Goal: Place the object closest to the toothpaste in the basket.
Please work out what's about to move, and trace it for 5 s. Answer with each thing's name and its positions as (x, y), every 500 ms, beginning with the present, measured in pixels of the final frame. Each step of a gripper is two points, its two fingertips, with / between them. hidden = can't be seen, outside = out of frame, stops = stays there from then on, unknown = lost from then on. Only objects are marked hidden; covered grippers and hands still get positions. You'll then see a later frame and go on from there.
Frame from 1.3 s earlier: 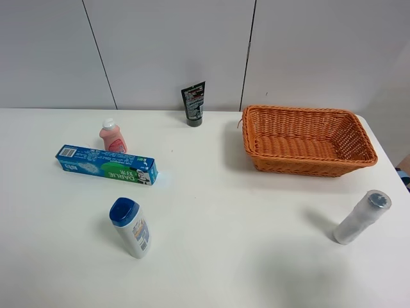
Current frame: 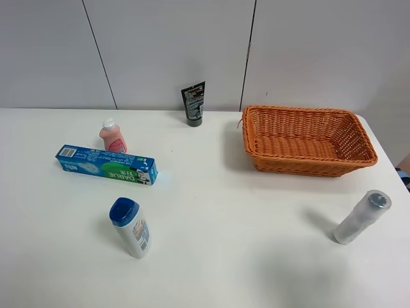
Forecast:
small pink bottle: (113, 138) (113, 138) (113, 138) (113, 138) (113, 138) (113, 138) (112, 113) (133, 73) (232, 39) (280, 124) (278, 139)
black robot gripper: outside outside (63, 96)/(49, 85) (112, 124)/(105, 115) (126, 134)/(120, 125) (134, 134)/(129, 128) (132, 108)/(128, 103) (152, 67)/(147, 61) (254, 36)/(247, 28) (307, 133)/(298, 116) (302, 118)/(297, 104)

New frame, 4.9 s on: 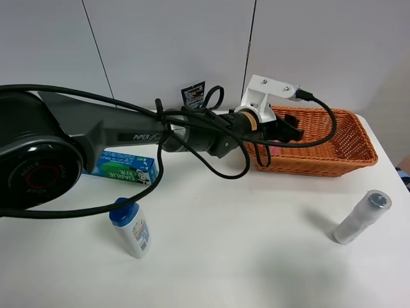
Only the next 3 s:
black robot gripper: (302, 135)/(297, 120) (302, 33)/(297, 24) outside outside outside outside outside

